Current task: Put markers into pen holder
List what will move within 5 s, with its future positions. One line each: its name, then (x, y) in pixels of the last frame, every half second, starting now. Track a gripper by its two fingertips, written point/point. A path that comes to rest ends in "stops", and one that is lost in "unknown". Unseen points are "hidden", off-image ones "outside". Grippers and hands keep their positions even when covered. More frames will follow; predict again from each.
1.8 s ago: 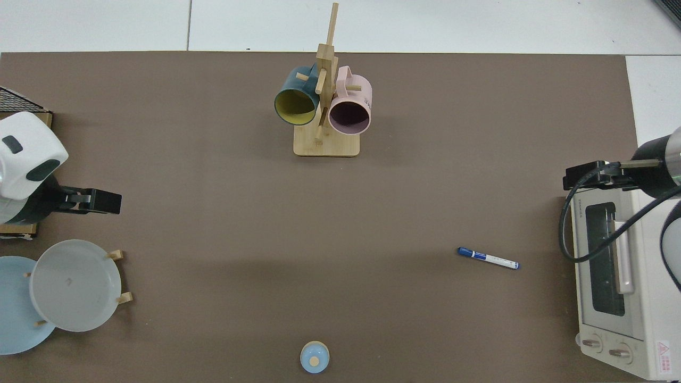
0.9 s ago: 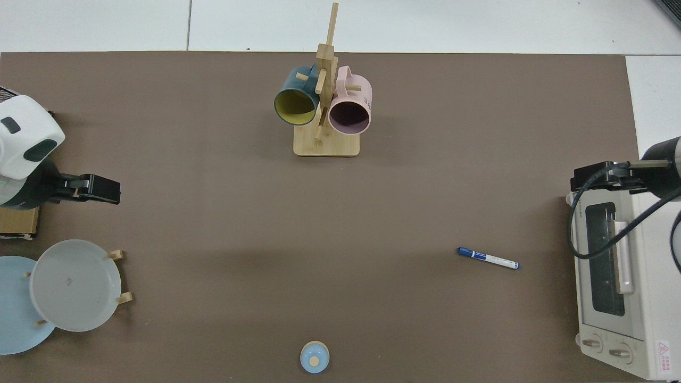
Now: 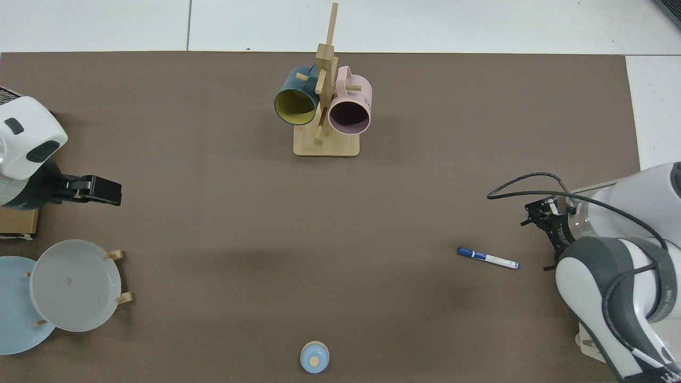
blue and white marker: (488, 259) (488, 259) (488, 259) (488, 259) (487, 259) (476, 239) (425, 217) (331, 225) (278, 238) (253, 255) (255, 249)
robot's left gripper: (117, 199)/(62, 198) (127, 207)/(74, 205) (139, 211)/(86, 208) (142, 212)/(92, 202) (154, 211)/(109, 189) (159, 217)/(123, 184) (176, 224)/(149, 184) (201, 223)/(192, 172) (216, 221)/(216, 167) (223, 239)/(228, 184) (180, 236)/(192, 182)
robot's right gripper: (547, 267)/(525, 226) (517, 284)/(514, 244) (511, 286)/(511, 248) (510, 282)/(510, 247) (507, 266)/(506, 259) (492, 241)/(491, 234) (445, 218)/(444, 209) (358, 228)/(357, 219) (307, 243)/(308, 234) (286, 259)/(286, 250) (286, 256)/(287, 247)

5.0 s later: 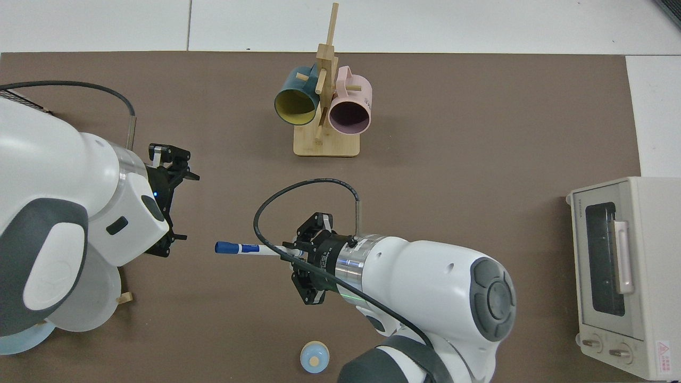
blue and white marker: (255, 249) (257, 244) (258, 240) (241, 235) (170, 215) (49, 202) hidden hidden hidden hidden hidden
robot's left gripper: (181, 236)/(192, 181) (214, 259)/(230, 204) (228, 247)/(234, 224) (226, 241)/(229, 231) (141, 221)/(141, 210) (6, 214)/(5, 203) outside outside outside outside outside
robot's right gripper: (286, 256)/(287, 247) (280, 250)/(282, 241) (278, 251)/(280, 242) (275, 251)/(277, 240) (320, 270)/(317, 229) (462, 248)/(433, 207) (567, 240)/(520, 216) (629, 232)/(574, 227) (632, 217)/(575, 214) stops

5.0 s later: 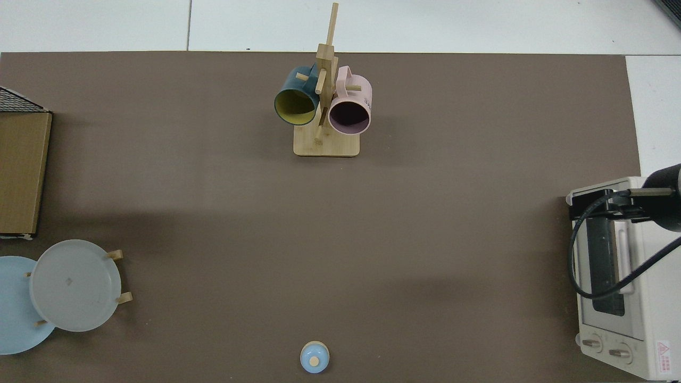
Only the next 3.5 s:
robot's left gripper: outside outside outside (81, 195)/(53, 162) (136, 206)/(94, 193) (132, 187)/(86, 172) (110, 184)/(55, 184) (108, 192)/(54, 192)

